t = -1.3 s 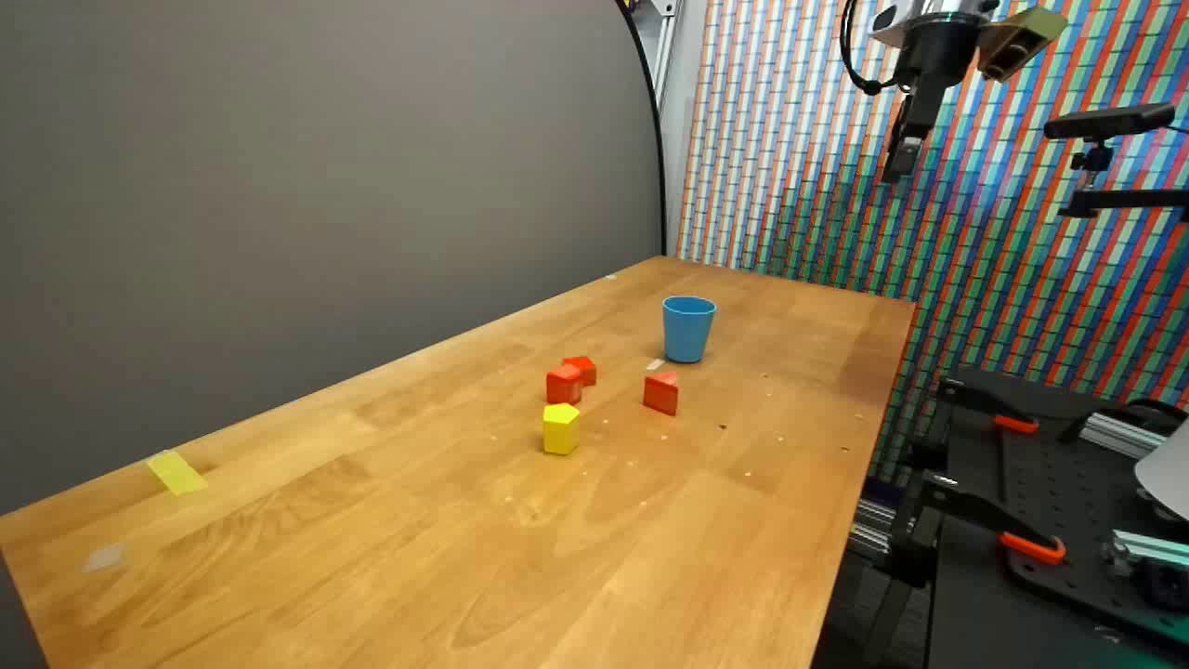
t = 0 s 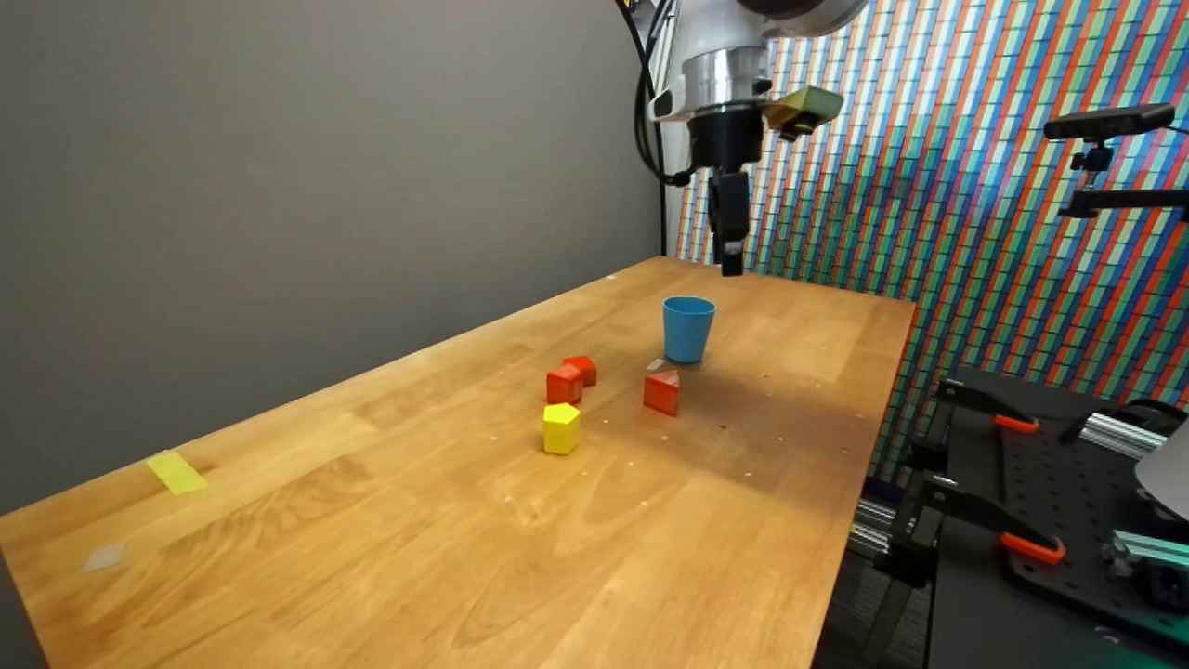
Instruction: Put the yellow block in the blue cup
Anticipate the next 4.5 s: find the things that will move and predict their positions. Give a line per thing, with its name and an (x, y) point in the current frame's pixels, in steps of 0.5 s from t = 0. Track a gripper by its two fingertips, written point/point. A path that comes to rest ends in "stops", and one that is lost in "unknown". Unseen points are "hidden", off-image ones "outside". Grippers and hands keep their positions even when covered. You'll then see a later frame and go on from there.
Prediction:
yellow block: (561, 429) (561, 429) (561, 429) (562, 428) (568, 420) (608, 362) (648, 304) (674, 266) hidden hidden
red cube: (563, 385) (562, 385) (554, 387) (538, 393) (524, 400) stops
gripper: (723, 264)/(733, 276) (632, 363)/(643, 384) (584, 409)/(595, 438) (556, 421)/(567, 452) (556, 427)/(558, 443) (572, 363)/(567, 376) (640, 267)/(629, 274) (685, 277)/(671, 282) (702, 289)/(680, 294) (708, 269)/(682, 280)

